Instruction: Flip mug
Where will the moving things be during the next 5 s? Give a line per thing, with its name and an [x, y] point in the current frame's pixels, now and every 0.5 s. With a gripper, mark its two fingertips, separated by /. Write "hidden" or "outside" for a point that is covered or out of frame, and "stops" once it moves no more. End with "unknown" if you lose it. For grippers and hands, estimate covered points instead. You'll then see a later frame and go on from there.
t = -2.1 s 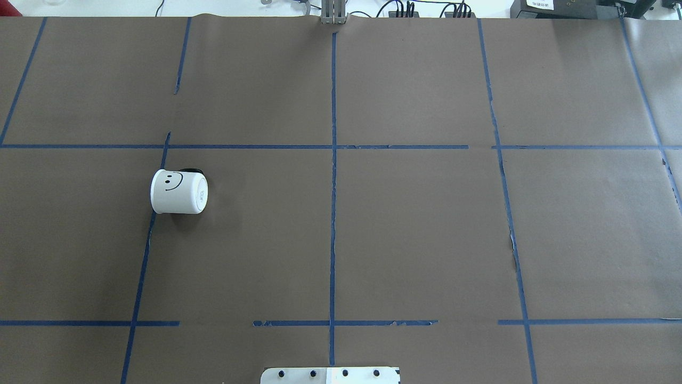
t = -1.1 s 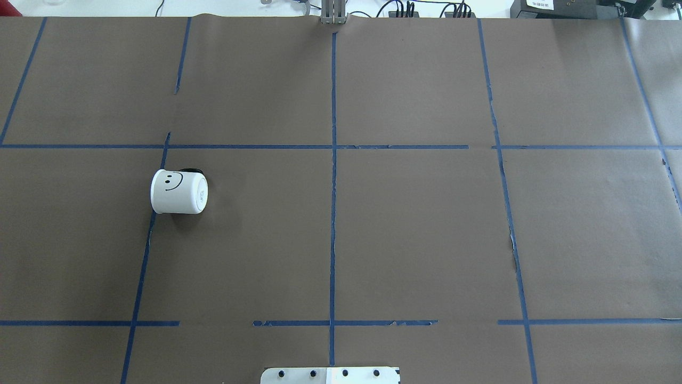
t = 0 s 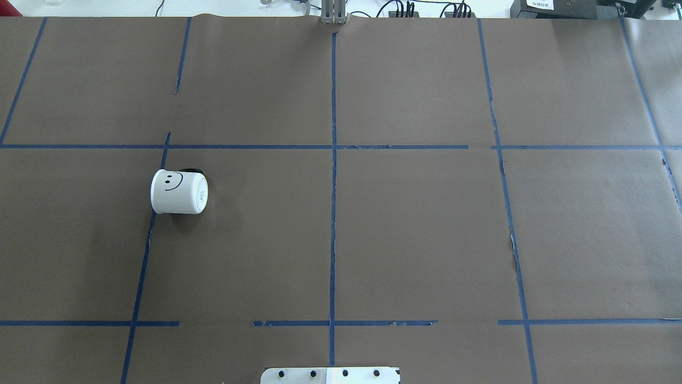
white smiley mug with black handle: [179, 192] [179, 192] [179, 192] [179, 192] [179, 192] [179, 192] [179, 192] [179, 192] [180, 192] [194, 183] [214, 169]
robot's left gripper: outside [36, 166]/[65, 149] [86, 176]/[101, 156] [115, 170]/[124, 152] [129, 179]/[134, 155] [151, 183]/[157, 162] [165, 188]/[171, 171] [172, 191]/[179, 177] [181, 186]/[184, 179] [184, 182]/[185, 180] [196, 171]/[196, 170]

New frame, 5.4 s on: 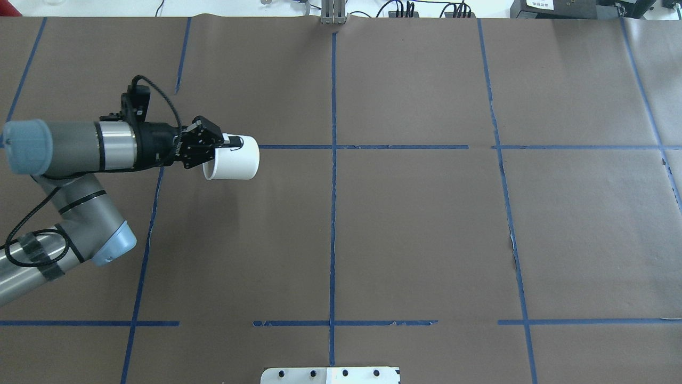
white smiley mug with black handle: [231, 158] [278, 146] [318, 165] [328, 181] [330, 190] [331, 197] stops
robot's left gripper: [240, 144]/[241, 143] [291, 129]/[293, 127] [337, 153]/[339, 152] [342, 170]/[343, 168] [346, 183]/[348, 182] [346, 190]/[348, 189] [343, 189]/[345, 188] [333, 194]/[352, 183] [326, 188]/[365, 169] [279, 149]/[325, 135] [164, 78]/[214, 75]

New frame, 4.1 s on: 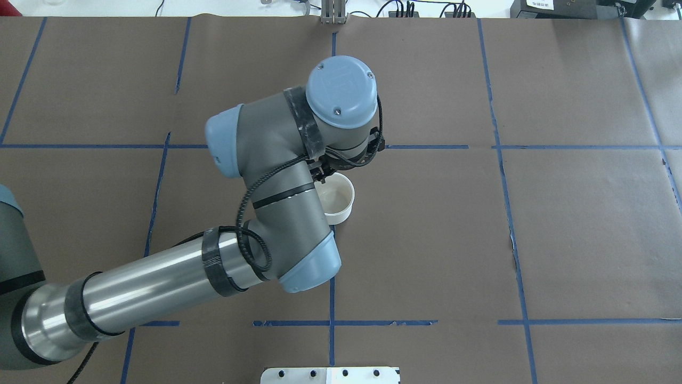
robot's left gripper: [322, 179]/[362, 160] [254, 129]/[301, 117] [121, 64]/[171, 65] outside outside outside outside outside outside outside outside

